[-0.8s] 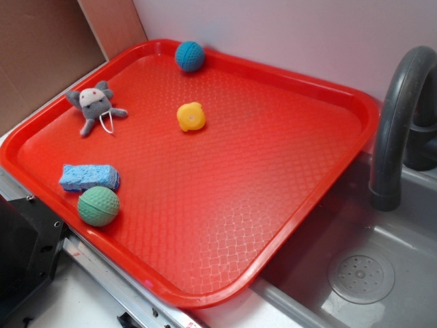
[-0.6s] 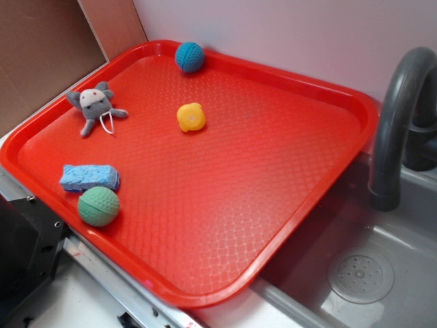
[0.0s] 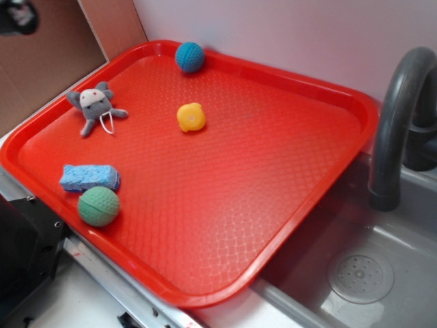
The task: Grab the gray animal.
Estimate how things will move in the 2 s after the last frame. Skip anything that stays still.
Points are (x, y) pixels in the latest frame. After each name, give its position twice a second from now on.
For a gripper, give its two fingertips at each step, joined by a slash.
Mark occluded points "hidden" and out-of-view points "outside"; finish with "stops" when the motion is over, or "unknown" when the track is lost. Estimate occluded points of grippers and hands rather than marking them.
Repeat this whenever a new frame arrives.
gray plush animal: (96, 107) (96, 107) (96, 107) (95, 107) (104, 98)
robot's right gripper: outside/(14, 39) (20, 64)/(74, 47) (47, 87)/(96, 72) (62, 109)/(106, 97) (79, 116)/(116, 105)

